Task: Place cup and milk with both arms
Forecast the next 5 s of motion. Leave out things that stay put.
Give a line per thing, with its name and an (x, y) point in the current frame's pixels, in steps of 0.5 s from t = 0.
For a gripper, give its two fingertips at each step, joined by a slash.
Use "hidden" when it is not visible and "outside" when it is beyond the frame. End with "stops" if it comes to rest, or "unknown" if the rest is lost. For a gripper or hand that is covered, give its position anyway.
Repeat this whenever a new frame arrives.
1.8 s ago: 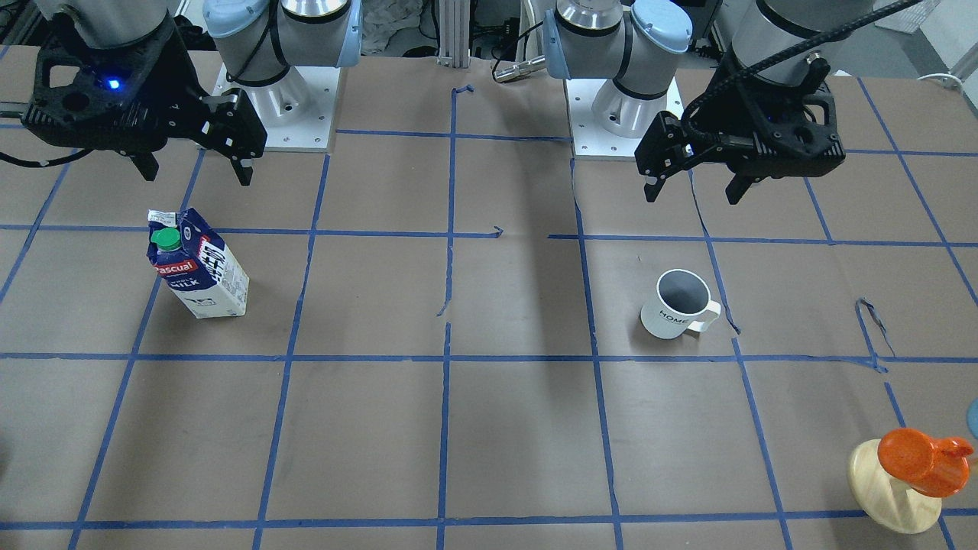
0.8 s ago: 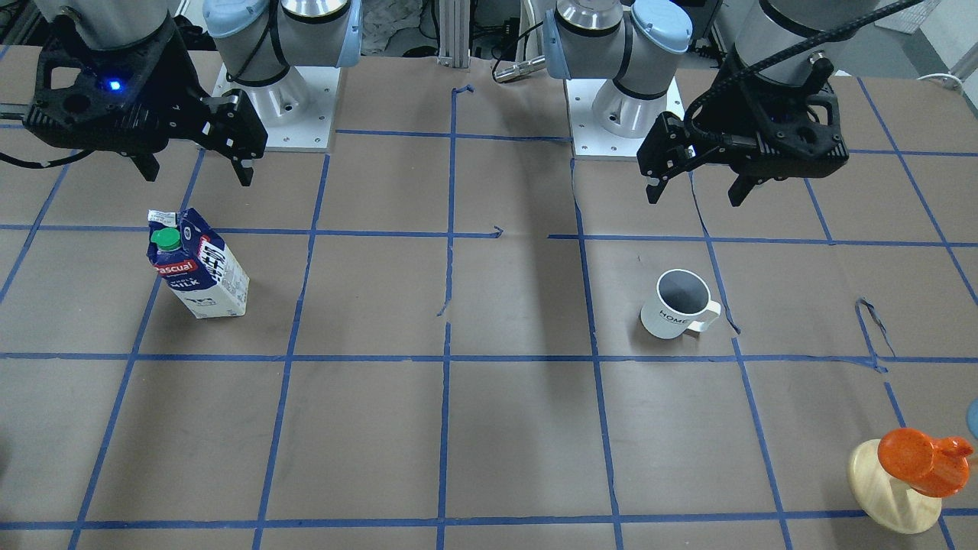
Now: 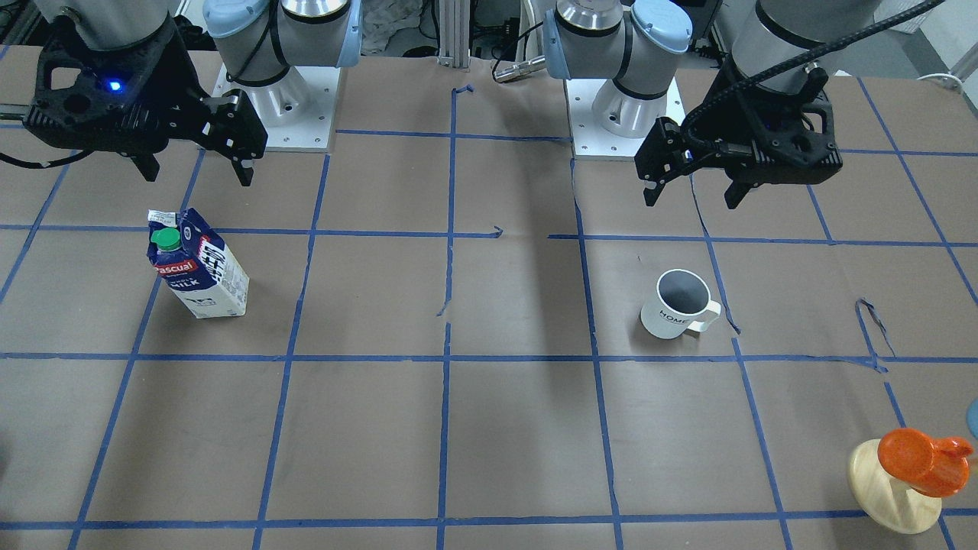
white mug: (677, 304) (677, 304) (677, 304) (677, 304) (677, 304) (677, 304) (677, 304) (656, 318) (632, 333) (609, 348) (546, 365)
robot's left gripper: (724, 204)/(651, 202) (739, 213)/(669, 215) (772, 228)/(718, 246) (741, 240)/(698, 265) (735, 252)/(696, 278) (717, 260)/(679, 285) (710, 270)/(676, 293) (692, 283)/(688, 287) (698, 301)/(696, 303) (631, 323)/(629, 326) (538, 336)/(537, 339)

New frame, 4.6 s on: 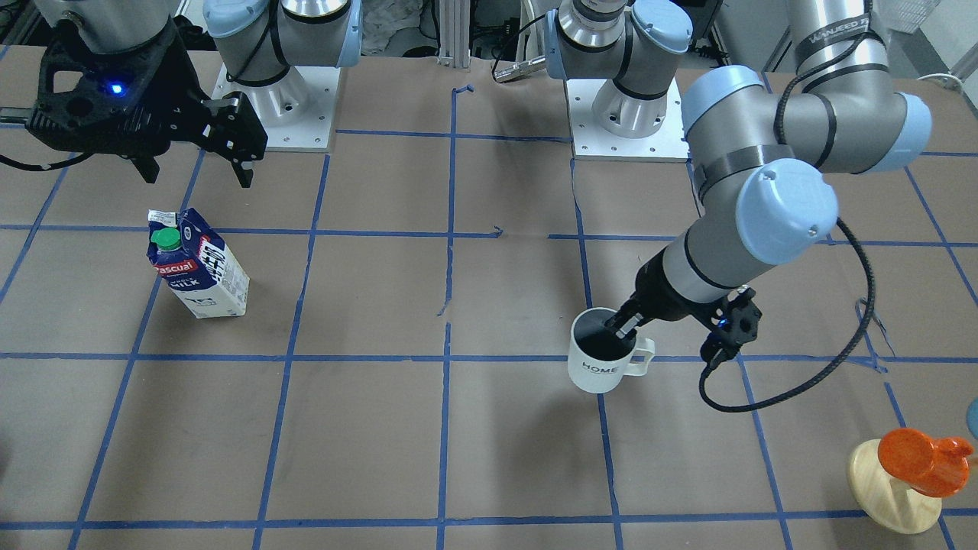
white mug: (605, 350) (535, 367) (485, 380) (475, 385) (465, 389) stops
robot's left gripper: (616, 324)/(614, 326) (527, 341)/(525, 344) (487, 354)/(485, 357) (467, 358)/(466, 361) (474, 349)/(458, 379) (537, 338)/(491, 381) (664, 333)/(598, 358) (742, 297)/(670, 314) (742, 268)/(671, 285) (725, 249)/(658, 264) (722, 242)/(655, 255)
robot's right gripper: (244, 181)/(158, 177) (244, 181)/(158, 177) (244, 181)/(158, 177) (244, 182)/(158, 177) (244, 181)/(158, 177) (245, 183)/(159, 179) (247, 186)/(161, 181) (248, 194)/(167, 194) (209, 210)/(133, 216) (192, 234)/(122, 245) (205, 237)/(140, 248)

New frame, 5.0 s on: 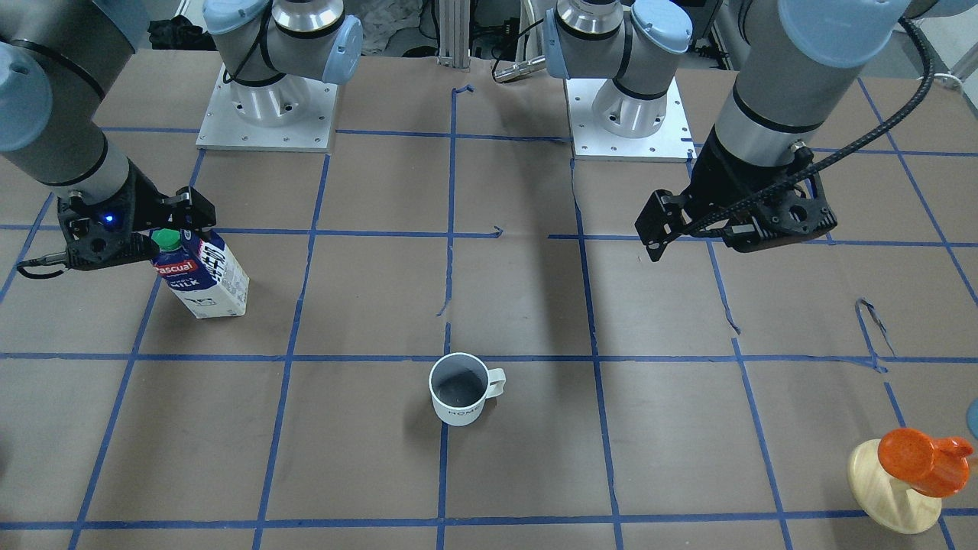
blue and white milk carton with green cap: (199, 266) (194, 268) (190, 271) (186, 282) (207, 314) (266, 361) (317, 366) (368, 372) (393, 374) stops
robot's right gripper: (205, 236)/(140, 248) (202, 240)/(154, 249) (191, 243)/(164, 248) (173, 251)/(144, 254) (203, 281)/(171, 283) (267, 329)/(233, 332) (343, 344)/(312, 346) (388, 347)/(359, 348) (400, 347)/(370, 349) (414, 346)/(356, 349) (407, 317)/(334, 322)

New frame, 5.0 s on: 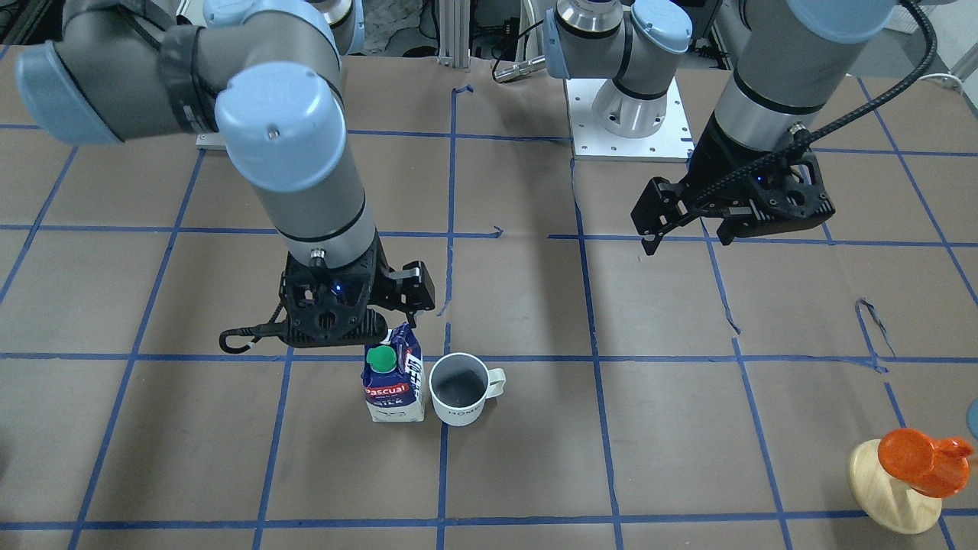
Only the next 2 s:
robot's right gripper: (408, 318)/(334, 323) (386, 227)/(309, 233) (348, 191)/(269, 193) (298, 191)/(217, 190) (283, 185)/(201, 183)

